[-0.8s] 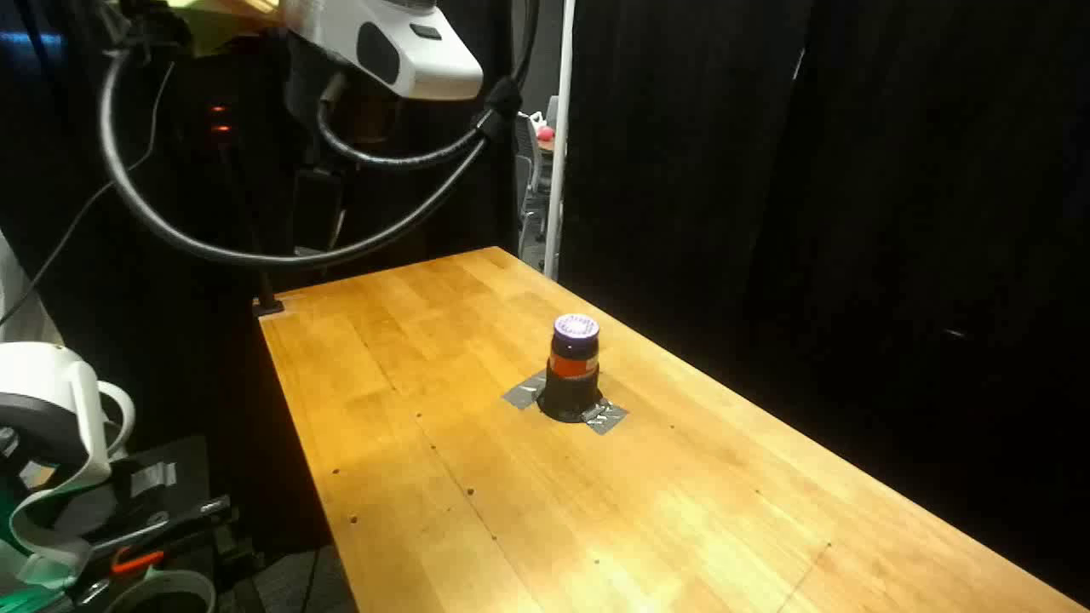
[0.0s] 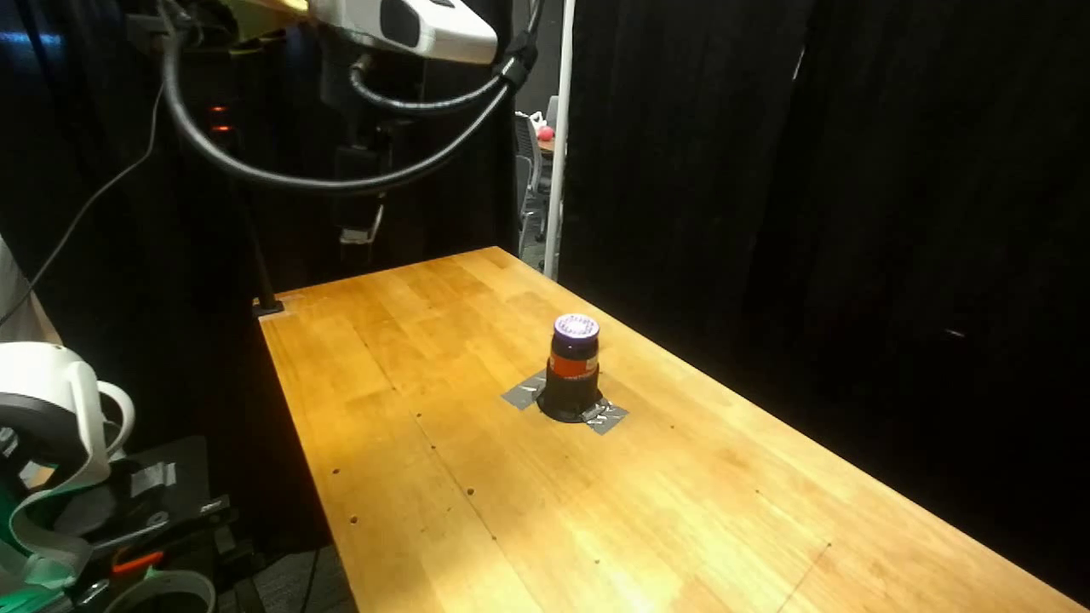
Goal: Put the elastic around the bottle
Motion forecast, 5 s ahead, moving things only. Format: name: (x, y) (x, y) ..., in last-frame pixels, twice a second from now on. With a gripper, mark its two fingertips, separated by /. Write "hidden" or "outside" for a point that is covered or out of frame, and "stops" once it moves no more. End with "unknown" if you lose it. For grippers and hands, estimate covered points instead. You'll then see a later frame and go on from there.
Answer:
thin tan elastic band: (371, 235) (447, 260) (523, 285) (577, 314) (577, 333) (572, 345) (542, 346) (542, 354) (546, 347) (548, 336) (543, 312)
gripper: (358, 261)/(370, 217) (503, 256)/(489, 229) (571, 307)/(553, 274) (586, 332)/(568, 298) (603, 343)/(584, 309) (591, 362)/(573, 327) (547, 366)/(529, 327) (532, 375)/(518, 333) (528, 382)/(521, 356) (508, 343)/(508, 342) (507, 262)/(507, 261)

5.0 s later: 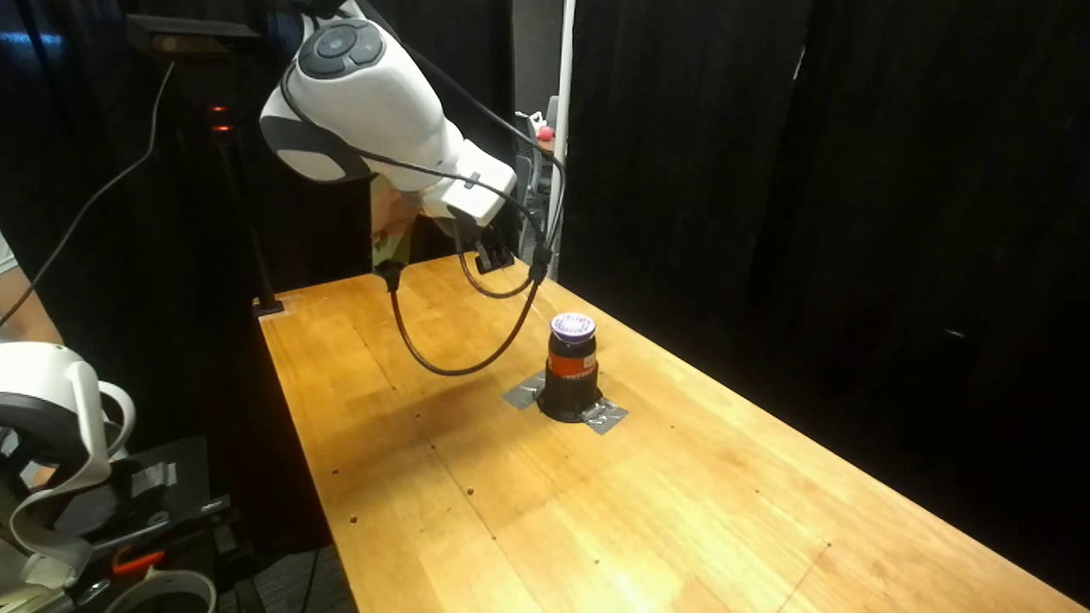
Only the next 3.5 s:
thin tan elastic band: (543, 312) (546, 314) (525, 360) (541, 353) (552, 350) (565, 349) (576, 347) (577, 347)
gripper: (507, 262)/(507, 261) (522, 237)/(522, 236) (450, 385)/(450, 384) (486, 359)/(486, 358) (511, 346)/(511, 346) (523, 350)/(523, 350) (547, 325)/(547, 325) (548, 317)/(548, 316)

